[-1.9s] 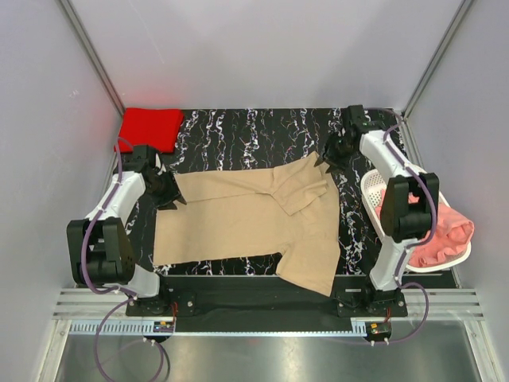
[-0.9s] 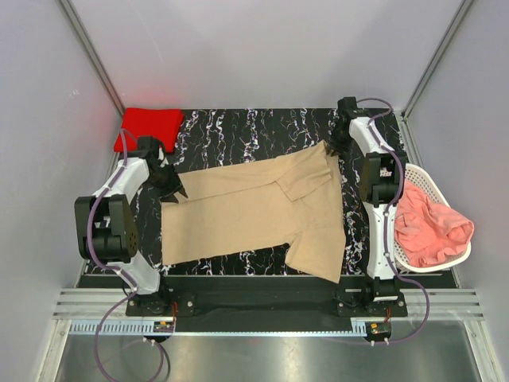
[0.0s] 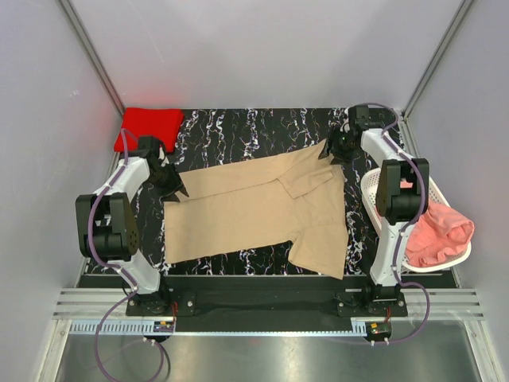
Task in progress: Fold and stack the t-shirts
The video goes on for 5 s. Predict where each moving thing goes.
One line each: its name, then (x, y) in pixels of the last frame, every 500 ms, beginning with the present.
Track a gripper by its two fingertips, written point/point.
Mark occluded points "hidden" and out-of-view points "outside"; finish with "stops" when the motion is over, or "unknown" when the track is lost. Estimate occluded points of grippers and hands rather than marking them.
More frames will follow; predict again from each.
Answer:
robot's left gripper: (180, 200)/(188, 195) (180, 199)/(188, 195) (180, 199)/(188, 195) (180, 201)/(188, 196) (181, 202)/(189, 197) (180, 186)/(187, 181) (175, 181)/(182, 175) (173, 190)/(180, 184) (167, 191)/(178, 183) (186, 195)/(198, 188) (197, 195)/(209, 189)
robot's right gripper: (319, 158)/(331, 163) (317, 165)/(328, 169) (324, 169)/(324, 169) (325, 172)/(325, 172) (327, 178)/(336, 184) (329, 146)/(339, 151) (330, 151)/(335, 154) (333, 148)/(333, 148) (329, 138)/(338, 143) (325, 157)/(338, 163) (294, 188)/(300, 189)

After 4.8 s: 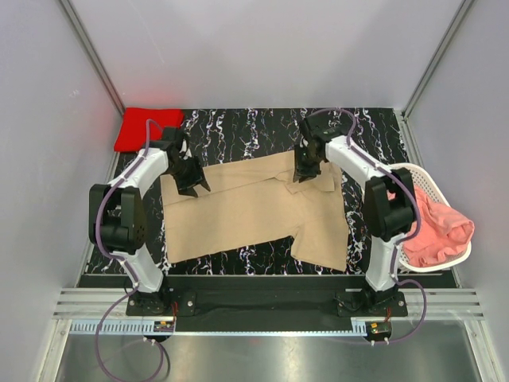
robot's left gripper: (198, 195)/(209, 190) (197, 195)/(209, 190) (197, 195)/(208, 190) (197, 196)/(208, 190) (197, 196)/(208, 190) (197, 196)/(208, 191) (197, 196)/(208, 191) (197, 196)/(208, 191) (197, 196)/(208, 191) (189, 195)/(200, 189) (177, 189)/(187, 183)
robot's right gripper: (294, 181)/(299, 182) (291, 191)/(296, 191) (292, 192)/(293, 191) (290, 187)/(290, 187) (286, 194)/(289, 194) (323, 163)/(336, 169) (315, 180)/(328, 185) (315, 185)/(324, 189) (327, 190)/(327, 190) (332, 161)/(343, 167) (324, 151)/(327, 152)

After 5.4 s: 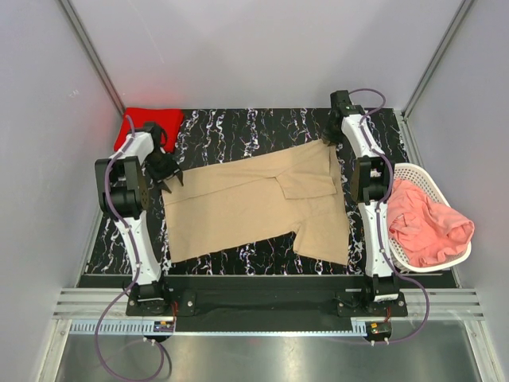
robot's left gripper: (170, 192)/(181, 185) (166, 181)/(181, 173) (184, 218)/(198, 213) (188, 245)/(201, 237) (185, 243)/(197, 234) (183, 240)/(195, 231) (182, 238)/(194, 228) (183, 240)/(194, 230) (182, 247)/(194, 235) (172, 260)/(180, 249) (174, 264)/(179, 258)
robot's right gripper: (326, 143)/(330, 145) (326, 140)/(335, 143) (320, 166)/(334, 169) (323, 232)/(343, 237) (343, 255)/(351, 263) (346, 254)/(351, 261) (344, 250)/(349, 257) (342, 239)/(342, 239) (339, 228)/(339, 228) (337, 217)/(337, 217) (337, 213)/(337, 213)

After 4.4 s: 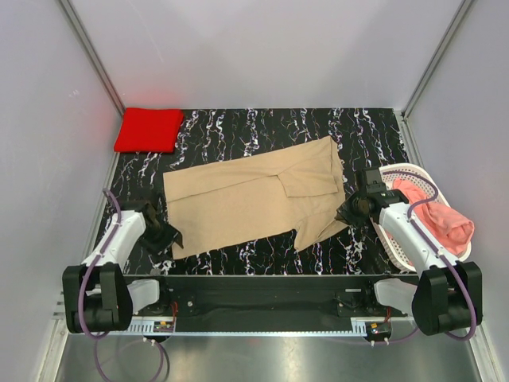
tan t-shirt: (263, 197) (263, 197) (263, 197) (263, 197) (263, 196) (262, 193) (260, 187) (259, 180) stops
robot's left gripper: (171, 258)/(181, 247) (174, 265)/(179, 259) (171, 263)/(178, 254) (170, 260)/(177, 251) (177, 254)/(177, 254) (173, 248)/(173, 248) (168, 217)/(168, 217) (168, 202)/(168, 202) (167, 199)/(167, 199) (166, 191)/(166, 191) (167, 197)/(167, 197)
robot's right gripper: (337, 218)/(337, 218) (337, 214)/(337, 214) (338, 213)/(338, 213) (338, 213)/(338, 213) (338, 213)/(338, 213) (343, 186)/(343, 186) (339, 154)/(339, 154) (334, 131)/(334, 131) (333, 132)/(333, 132) (335, 128)/(335, 128) (328, 133)/(328, 133)

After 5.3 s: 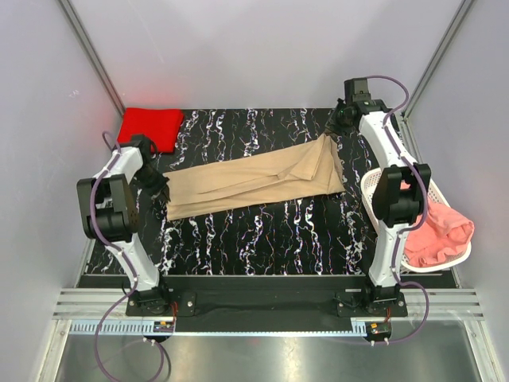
tan t-shirt: (259, 178) (259, 178) (259, 178) (259, 178) (259, 178) (252, 181) (246, 183) (245, 183) (245, 182) (246, 184) (247, 187)
robot's left gripper: (168, 201)/(168, 201) (168, 197)/(168, 197) (164, 196)/(171, 189) (160, 188)/(173, 176) (193, 197)/(205, 189) (181, 211)/(192, 201) (173, 213)/(184, 203) stops
robot's right gripper: (326, 132)/(326, 132) (324, 131)/(324, 131) (322, 135)/(322, 135) (316, 122)/(320, 128) (338, 166)/(345, 170) (334, 181)/(340, 182) (321, 190)/(327, 191) (321, 193)/(328, 194) (326, 187)/(326, 187) (340, 196)/(340, 196) (343, 198)/(345, 198)

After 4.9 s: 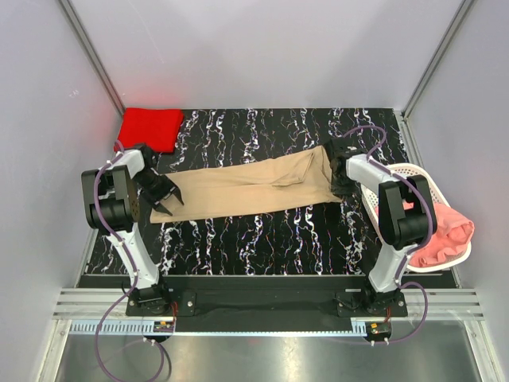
robot's left gripper: (171, 214)/(182, 204) (170, 215)/(181, 205) (170, 215)/(181, 205) (170, 215)/(181, 205) (168, 215)/(180, 206) (170, 215)/(181, 205) (169, 215)/(181, 206) (167, 208)/(180, 197) (175, 206)/(188, 196) stops
robot's right gripper: (343, 197)/(345, 197) (336, 202)/(340, 202) (329, 210)/(337, 211) (338, 204)/(338, 204) (344, 207)/(354, 207) (322, 176)/(324, 177) (326, 197)/(326, 197) (316, 175)/(325, 177) (291, 184)/(302, 190) (287, 183)/(288, 184) (268, 157)/(280, 161)

